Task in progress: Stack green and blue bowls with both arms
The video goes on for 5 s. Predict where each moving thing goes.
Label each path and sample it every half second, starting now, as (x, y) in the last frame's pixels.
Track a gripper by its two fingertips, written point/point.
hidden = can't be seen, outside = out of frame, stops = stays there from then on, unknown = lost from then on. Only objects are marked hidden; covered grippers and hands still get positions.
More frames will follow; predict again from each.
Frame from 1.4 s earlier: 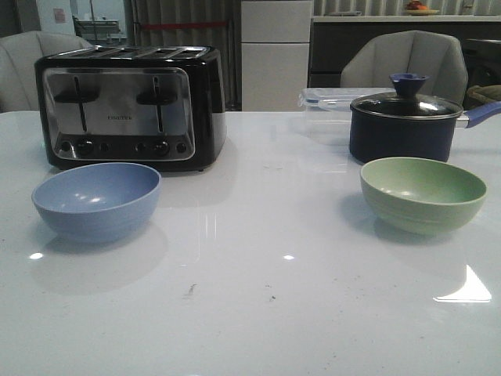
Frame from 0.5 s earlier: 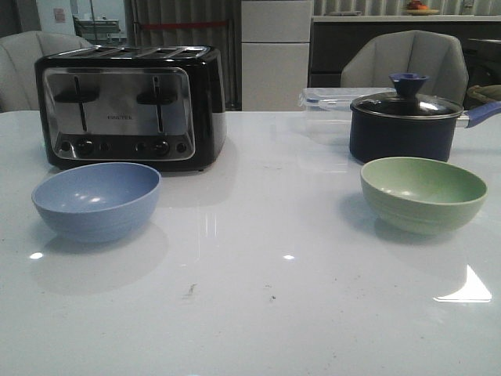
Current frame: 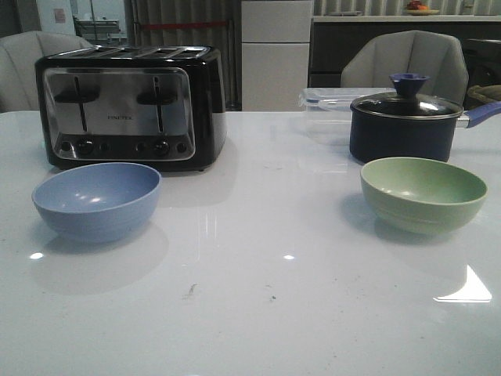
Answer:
green bowl: (423, 195) (423, 195) (423, 195) (423, 195) (425, 195) (398, 171) (282, 218) (243, 240) stops
robot's left gripper: outside outside outside outside outside outside outside outside outside outside (36, 207)/(71, 206)
robot's right gripper: outside outside outside outside (454, 194)/(491, 197) (454, 181)/(470, 182) (311, 195)/(325, 193) (271, 216)/(307, 208) (336, 109)/(380, 100) (457, 96)/outside (466, 109)/outside

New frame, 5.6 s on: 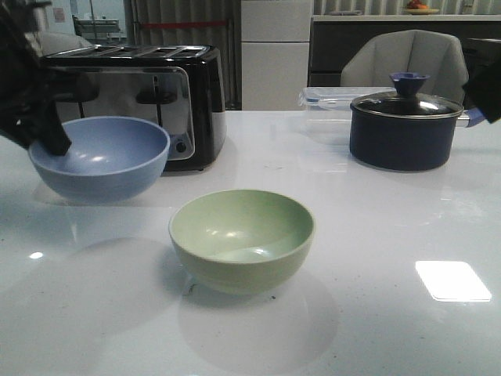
blue bowl: (100, 159) (204, 135) (231, 194) (241, 219) stops
robot's left gripper: (56, 156)/(67, 156) (154, 127)/(165, 128) (189, 193)/(199, 194) (170, 165)/(208, 170) (26, 44)/(63, 51) outside outside outside outside outside outside
robot's right gripper: (466, 109)/outside (466, 109)/outside (466, 109)/outside (466, 109)/outside (466, 109)/outside (467, 109)/outside (489, 104)/outside stops

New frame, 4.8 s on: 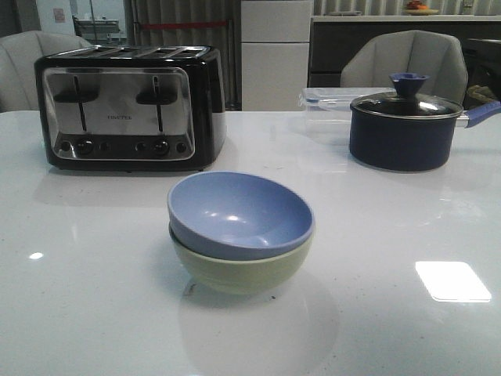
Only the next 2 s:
robot's right gripper: (489, 105)/outside (491, 104)/outside outside outside outside

